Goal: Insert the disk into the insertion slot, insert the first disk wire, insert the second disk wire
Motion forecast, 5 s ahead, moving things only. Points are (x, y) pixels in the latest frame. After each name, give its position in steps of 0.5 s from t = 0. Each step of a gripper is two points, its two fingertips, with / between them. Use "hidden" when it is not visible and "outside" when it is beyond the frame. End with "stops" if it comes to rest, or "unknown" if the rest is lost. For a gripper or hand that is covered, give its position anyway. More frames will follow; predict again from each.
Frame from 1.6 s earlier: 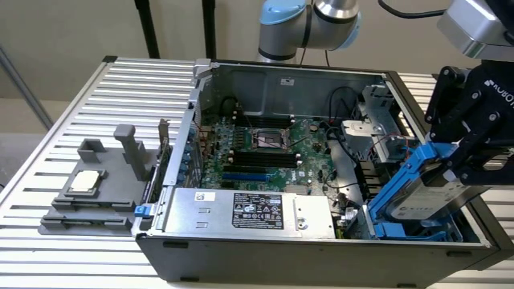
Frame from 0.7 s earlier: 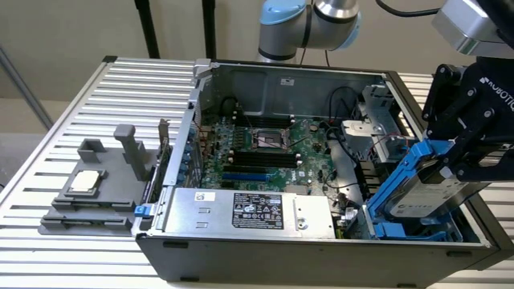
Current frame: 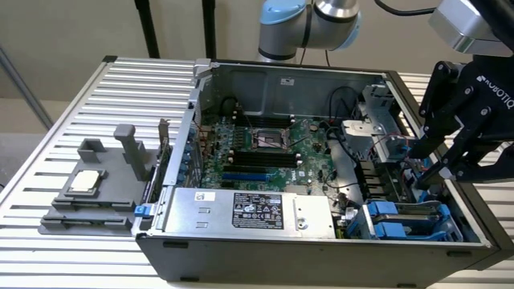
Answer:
gripper: (417, 156)/(429, 179) (417, 155)/(428, 178) (417, 155)/(428, 178) (417, 155)/(428, 178) (417, 155)/(428, 178) (420, 156)/(432, 178) (432, 156)/(444, 179) (432, 155)/(443, 177) (435, 158)/(447, 179) (440, 162)/(451, 183) (441, 167)/(452, 187)

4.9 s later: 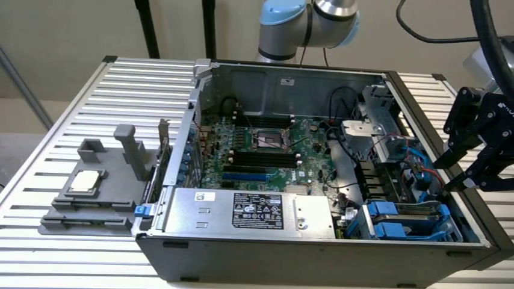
gripper: (441, 166)/(452, 186) (438, 171)/(449, 191) (435, 175)/(446, 195) (427, 178)/(438, 198) (421, 174)/(432, 194) (418, 168)/(434, 198) (416, 170)/(434, 202) (422, 181)/(441, 215) (425, 183)/(443, 218) (425, 181)/(443, 216) (419, 172)/(435, 205)

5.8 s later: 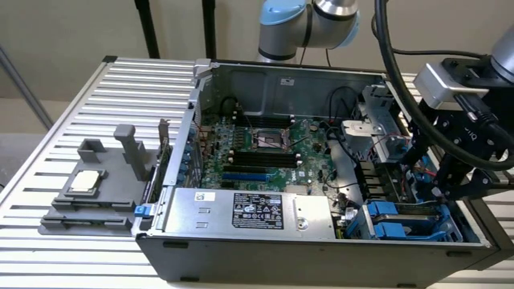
gripper: (408, 163)/(423, 194) (411, 166)/(427, 199) (416, 170)/(433, 204) (426, 171)/(444, 205) (433, 175)/(452, 211) (438, 184)/(457, 221) (438, 185)/(455, 223) (435, 185)/(452, 222) (434, 190)/(447, 219) (432, 194)/(442, 215) (431, 192)/(440, 213)

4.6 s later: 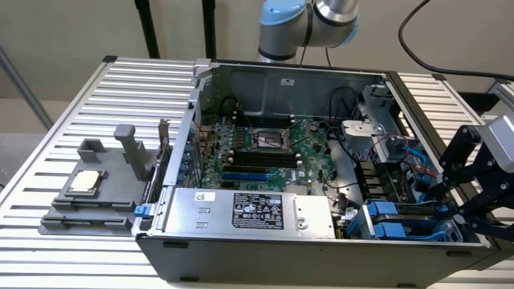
gripper: (432, 193)/(441, 215) (430, 191)/(440, 212) (431, 189)/(440, 210) (432, 189)/(441, 210) (432, 189)/(442, 210) (433, 190)/(441, 207) (434, 194)/(439, 204) (429, 196)/(431, 201) (423, 195)/(425, 200) (420, 197)/(422, 202) (420, 198)/(423, 203)

